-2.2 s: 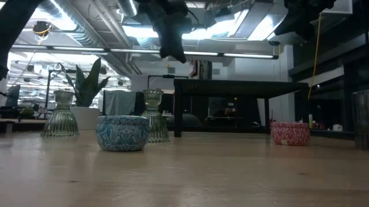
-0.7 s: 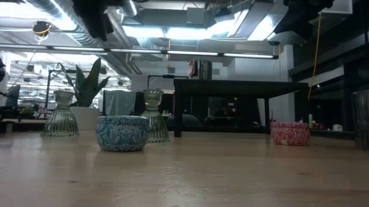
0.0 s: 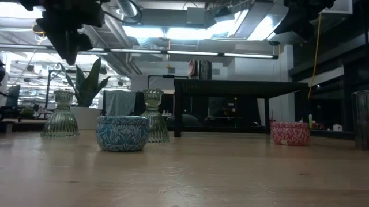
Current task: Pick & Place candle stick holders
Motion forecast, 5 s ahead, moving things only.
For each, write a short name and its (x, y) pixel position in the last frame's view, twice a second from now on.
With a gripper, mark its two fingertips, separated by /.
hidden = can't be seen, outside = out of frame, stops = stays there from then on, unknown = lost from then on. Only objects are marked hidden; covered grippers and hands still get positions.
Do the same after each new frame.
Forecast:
ribbed glass candlestick holder: (61, 114) (61, 114) (61, 114) (61, 114) (62, 114) (62, 114) (62, 114) (63, 113) (71, 104) (97, 76) (137, 64)
robot's left gripper: (71, 65)/(65, 60) (77, 70)/(65, 61) (75, 74)/(63, 64) (66, 87)/(54, 80) (72, 96)/(60, 91) (68, 104)/(56, 100) (67, 103)/(59, 100) (66, 103)/(59, 100) (73, 93)/(67, 90) (95, 65)/(93, 58) (136, 50)/(135, 42)

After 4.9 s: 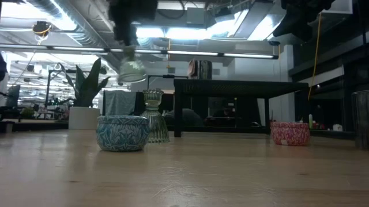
ribbed glass candlestick holder: (131, 65) (157, 60) (179, 60) (188, 62) (191, 63) (192, 63) (193, 64) (191, 64) (190, 65) stops
robot's left gripper: (130, 53)/(129, 46) (156, 41)/(156, 35) (172, 51)/(173, 46) (183, 50)/(185, 45) (184, 53)/(185, 47) (184, 54)/(186, 48) (186, 55)/(188, 49) (190, 58)/(192, 51) (192, 58)/(194, 51) (190, 46)/(193, 38) (175, 45)/(175, 42)

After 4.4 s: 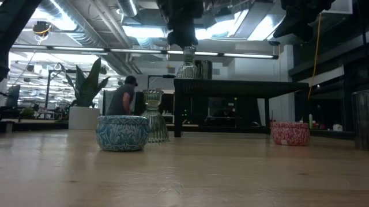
ribbed glass candlestick holder: (189, 65) (189, 65) (189, 65) (189, 65) (197, 66) (205, 67) (208, 67) stops
robot's left gripper: (193, 52)/(197, 44) (175, 45)/(176, 41) (169, 56)/(169, 56) (180, 55)/(180, 55) (195, 50)/(195, 50) (189, 34)/(189, 34) (177, 15)/(177, 15) (169, 3)/(169, 3) stops
robot's right gripper: (274, 38)/(274, 38) (274, 38)/(274, 38) (274, 38)/(274, 38) (274, 38)/(274, 38) (274, 38)/(274, 38) (266, 28)/(266, 28) (249, 24)/(248, 29) (224, 31)/(225, 42) (208, 46)/(210, 58) (203, 51)/(206, 62) (204, 53)/(205, 60)

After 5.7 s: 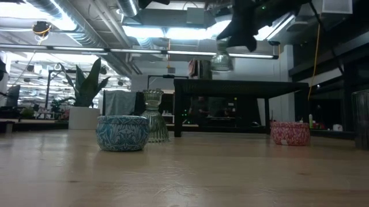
ribbed glass candlestick holder: (222, 56) (233, 65) (232, 73) (228, 78) stops
robot's left gripper: (169, 4)/(169, 4) (169, 4)/(169, 4) (169, 4)/(169, 4) (169, 4)/(169, 4) (169, 4)/(169, 4) (169, 4)/(169, 4) (169, 3)/(169, 3) outside (166, 20)/(164, 15) (166, 34)/(159, 21) (158, 55)/(149, 38)
robot's right gripper: (219, 41)/(222, 48) (229, 53)/(234, 58) (225, 62)/(230, 66) (223, 69)/(228, 73) (222, 69)/(228, 74) (222, 70)/(230, 75) (223, 50)/(231, 56) (232, 22)/(237, 31) (232, 20)/(238, 29) (232, 20)/(238, 28) (238, 0)/(242, 11)

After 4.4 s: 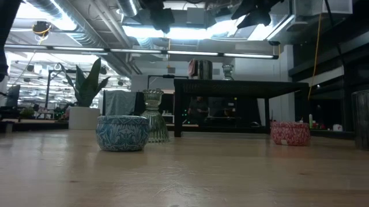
ribbed glass candlestick holder: (152, 117) (152, 117) (152, 117) (152, 117) (152, 117) (151, 116) (149, 115) (157, 90) (179, 58) (197, 49) (210, 47)
robot's left gripper: (167, 32)/(162, 21) (160, 50)/(151, 34) (158, 74)/(148, 63) (158, 94)/(152, 88) (161, 100)/(154, 94) (156, 101)/(151, 95) (155, 100)/(151, 95) (157, 74)/(154, 66) (177, 42)/(179, 30) (191, 37)/(194, 26) (206, 36)/(208, 27)
robot's right gripper: (232, 20)/(238, 29) (237, 4)/(241, 14) outside/(244, 4) outside/(243, 4) outside/(243, 4) outside/(243, 4) outside/(243, 4) outside/(243, 4) outside/(245, 2) outside outside/(264, 2)

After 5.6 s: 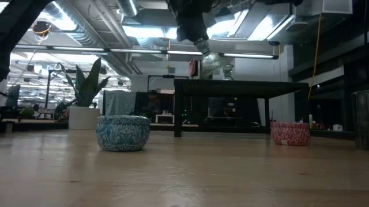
ribbed glass candlestick holder: (209, 58) (213, 51) (218, 55) (212, 61) (202, 64) (194, 65) (189, 66) (188, 67) (188, 67) (188, 67) (194, 67)
robot's left gripper: (204, 46)/(206, 39) (208, 40)/(211, 32) (212, 42)/(216, 33) (208, 51)/(211, 44) (201, 54)/(205, 48) (201, 54)/(205, 48) (209, 51)/(213, 44) (190, 43)/(193, 37) (167, 49)/(168, 46) (165, 65)/(165, 65) (175, 65)/(175, 65)

